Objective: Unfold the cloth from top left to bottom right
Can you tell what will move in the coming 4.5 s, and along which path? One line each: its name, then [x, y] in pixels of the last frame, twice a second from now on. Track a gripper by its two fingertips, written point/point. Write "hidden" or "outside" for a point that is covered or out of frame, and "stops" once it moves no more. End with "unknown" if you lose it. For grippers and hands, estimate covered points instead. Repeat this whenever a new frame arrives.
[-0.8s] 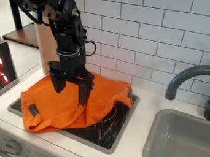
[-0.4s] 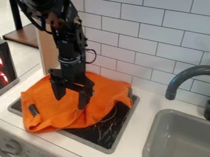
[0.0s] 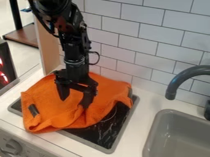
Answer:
orange cloth: [73, 100] [73, 100] [72, 100] [72, 99] [72, 101] [74, 104] [77, 110] stops
black robot gripper: [63, 100]/[84, 109] [67, 102]/[82, 109] [70, 105]/[81, 109] [74, 107]/[79, 109] [80, 114]/[84, 116] [87, 125]/[90, 128] [90, 141]/[93, 144] [90, 144]/[94, 151] [89, 128]/[100, 149] [92, 115]/[103, 136]

